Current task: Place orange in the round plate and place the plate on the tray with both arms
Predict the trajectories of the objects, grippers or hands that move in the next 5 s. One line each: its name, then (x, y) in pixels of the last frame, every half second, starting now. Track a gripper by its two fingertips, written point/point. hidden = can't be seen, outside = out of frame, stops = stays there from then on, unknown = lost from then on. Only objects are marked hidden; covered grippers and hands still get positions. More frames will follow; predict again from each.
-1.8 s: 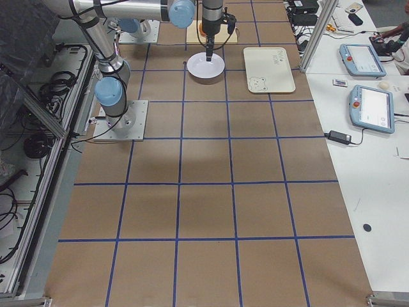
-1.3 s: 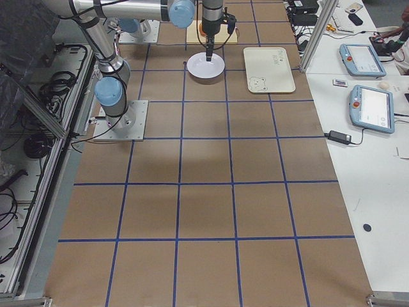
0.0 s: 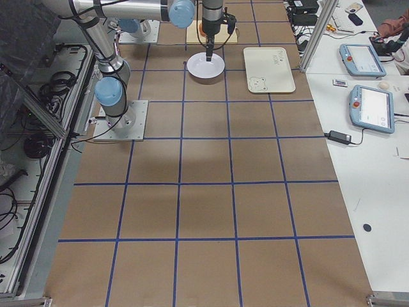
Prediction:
orange: (204, 29) (204, 29) (204, 29) (204, 29) (204, 29) (205, 30) (207, 34) (208, 38) (208, 46) (207, 57) (206, 63)
robot's left gripper: outside outside outside (206, 7)/(207, 16) (202, 18)/(203, 27) (202, 26)/(202, 33) (206, 25)/(207, 31) (207, 35)/(209, 40) (201, 52)/(204, 57) (202, 56)/(206, 62) (212, 41)/(216, 48)

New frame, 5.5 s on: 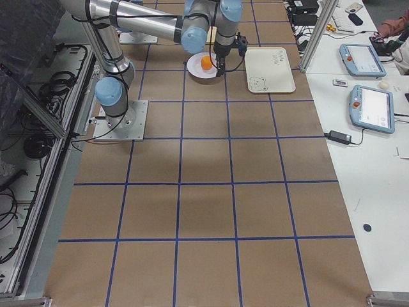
orange: (206, 63) hidden hidden hidden hidden (206, 63) (206, 63) (206, 63) (206, 62) (207, 60) (213, 56)
white round plate: (206, 65) (206, 65) (206, 65) (206, 65) (206, 65) (206, 65) (206, 65) (206, 65) (206, 64) (207, 63) (212, 59)
robot's left gripper: (208, 12)/(212, 20) (216, 0)/(219, 7) outside stops
robot's right gripper: (218, 61)/(218, 76) (222, 64)/(222, 81) (220, 70)/(221, 86) (216, 69)/(218, 85) (212, 67)/(214, 81) (211, 69)/(213, 81) (208, 70)/(210, 80) (208, 69)/(209, 78) (208, 72)/(208, 77) (209, 74)/(209, 75) (211, 70)/(211, 72)

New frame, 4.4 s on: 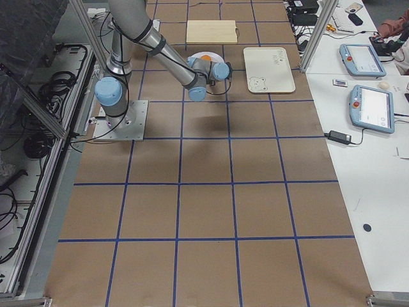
orange: (206, 61) (211, 57) (217, 53) (229, 53) (245, 54) (260, 55) (266, 58) hidden hidden hidden hidden
white round plate: (206, 64) (211, 60) (216, 56) (229, 56) (244, 56) (259, 57) (265, 61) (265, 64) stops
robot's right gripper: (208, 74)/(208, 75) (210, 72)/(210, 73) (214, 68)/(214, 69) (233, 63)/(233, 64) (256, 63)/(256, 65) (263, 69)/(263, 70) (263, 72)/(263, 73) (263, 72)/(262, 77) (266, 69)/(263, 84) (269, 65)/(267, 81) (257, 62)/(255, 76)

